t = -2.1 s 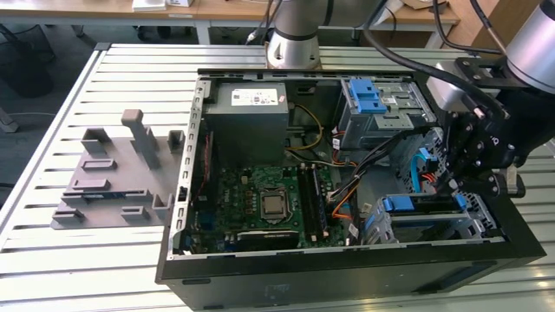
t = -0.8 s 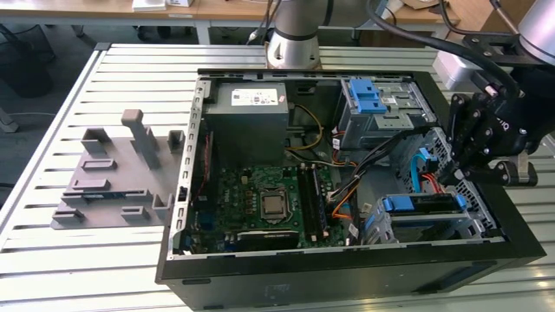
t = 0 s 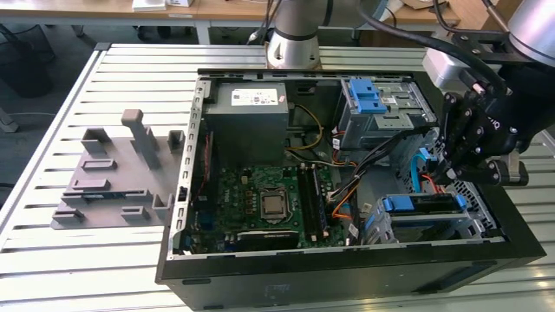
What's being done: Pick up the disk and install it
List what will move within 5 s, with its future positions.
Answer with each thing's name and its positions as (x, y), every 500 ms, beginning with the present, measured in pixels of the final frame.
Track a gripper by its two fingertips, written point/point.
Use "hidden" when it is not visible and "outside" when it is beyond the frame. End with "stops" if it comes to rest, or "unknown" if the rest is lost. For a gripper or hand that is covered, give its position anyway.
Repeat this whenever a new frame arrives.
gripper: (440, 180)/(441, 180) (440, 176)/(440, 177) (437, 174)/(437, 174) (434, 172)/(434, 172) (435, 166)/(435, 166) (433, 159)/(433, 159) (433, 158)/(433, 158) (432, 156)/(434, 160) (430, 154)/(434, 163) stops

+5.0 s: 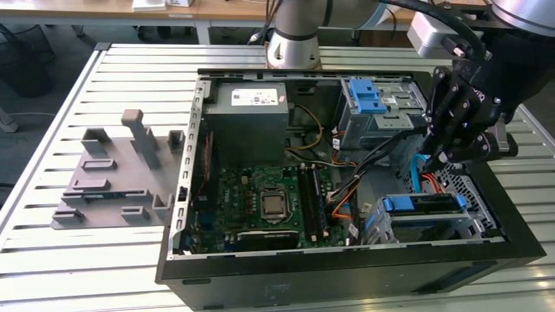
gripper: (427, 153)/(433, 166) (426, 155)/(432, 168) (426, 158)/(431, 170) (427, 162)/(428, 166) (424, 159)/(425, 163) (423, 158)/(425, 162) (425, 165)/(426, 169) (424, 173)/(425, 177) (423, 174)/(425, 178) (424, 179)/(426, 183) (425, 186)/(427, 190)

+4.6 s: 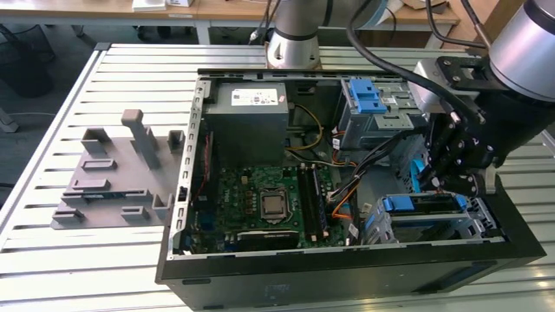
gripper: (425, 181)/(426, 185) (425, 186)/(427, 190) (426, 188)/(427, 192) (426, 190)/(427, 194) stops

